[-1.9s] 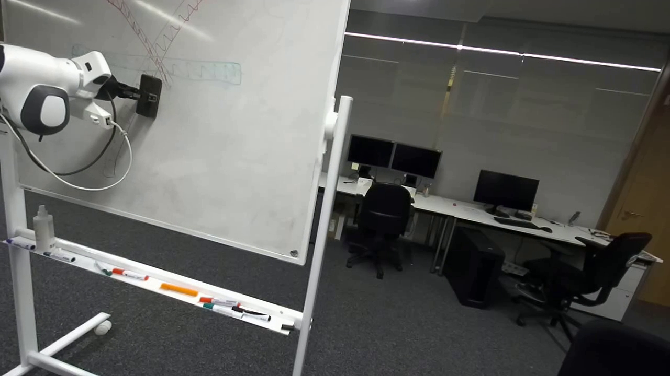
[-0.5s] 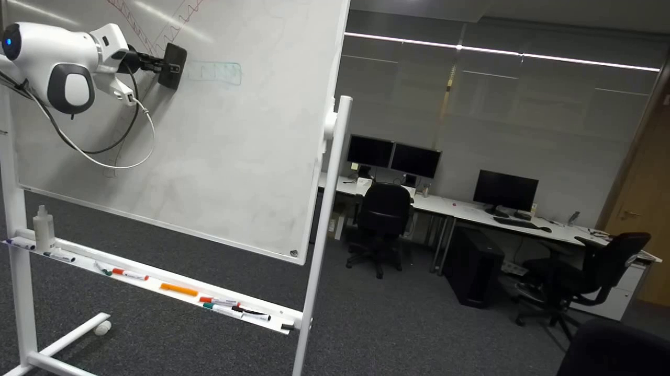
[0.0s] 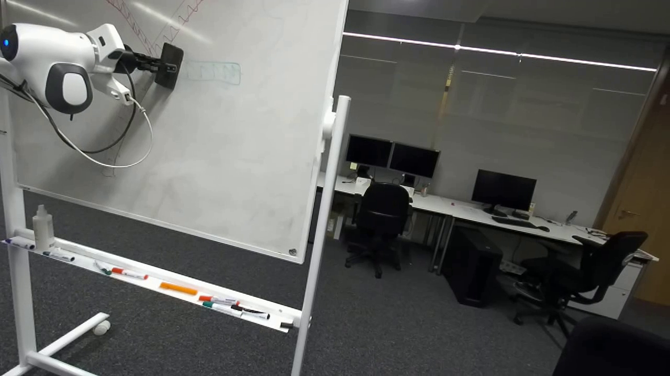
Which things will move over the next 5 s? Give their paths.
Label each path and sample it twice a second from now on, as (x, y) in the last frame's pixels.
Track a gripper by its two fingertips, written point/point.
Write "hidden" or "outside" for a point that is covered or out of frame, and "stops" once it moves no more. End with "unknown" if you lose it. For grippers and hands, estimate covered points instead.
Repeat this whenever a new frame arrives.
black whiteboard eraser: (169, 66) (155, 70) (148, 72) (158, 77) (183, 94) (200, 107) (198, 104) (184, 90) (176, 79) (179, 72) (182, 66)
robot gripper: (169, 68)/(163, 65) (155, 71)/(150, 68) (147, 74)/(142, 70) (157, 81)/(153, 76) (181, 99)/(178, 93) (198, 111)/(195, 105) (196, 108)/(193, 103) (183, 93)/(179, 89) (176, 81)/(171, 78) (180, 74)/(174, 71) (183, 68)/(178, 65)

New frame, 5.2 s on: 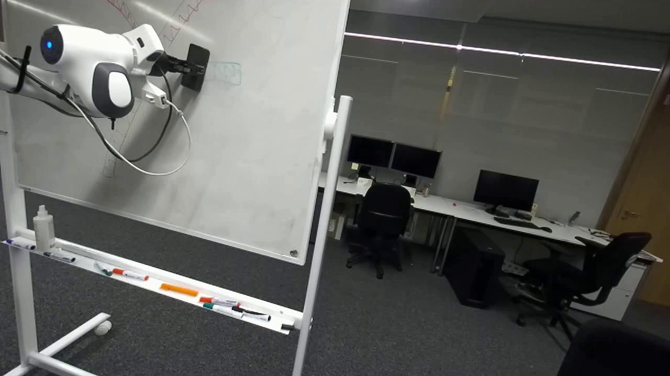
black whiteboard eraser: (195, 67) (217, 68) (232, 71) (244, 76) (240, 74) (213, 66) (172, 62) (162, 59) (162, 59) (158, 59) (153, 59)
robot gripper: (196, 70)/(191, 66) (217, 71)/(211, 67) (232, 74)/(227, 70) (244, 79)/(239, 74) (240, 78)/(235, 72) (213, 69)/(208, 65) (173, 64)/(168, 61) (163, 62)/(158, 57) (163, 62)/(158, 57) (159, 61)/(154, 57) (154, 61)/(149, 57)

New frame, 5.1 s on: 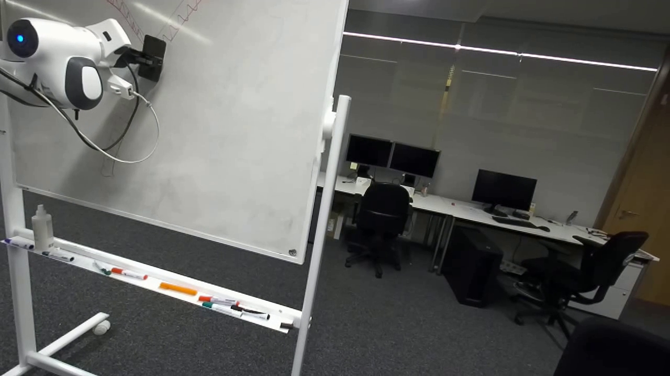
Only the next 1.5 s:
black whiteboard eraser: (152, 59) (146, 59) (135, 62) (123, 65)
robot gripper: (153, 61)/(148, 57) (147, 61)/(141, 57) (136, 62)/(131, 59) (124, 65)/(119, 62)

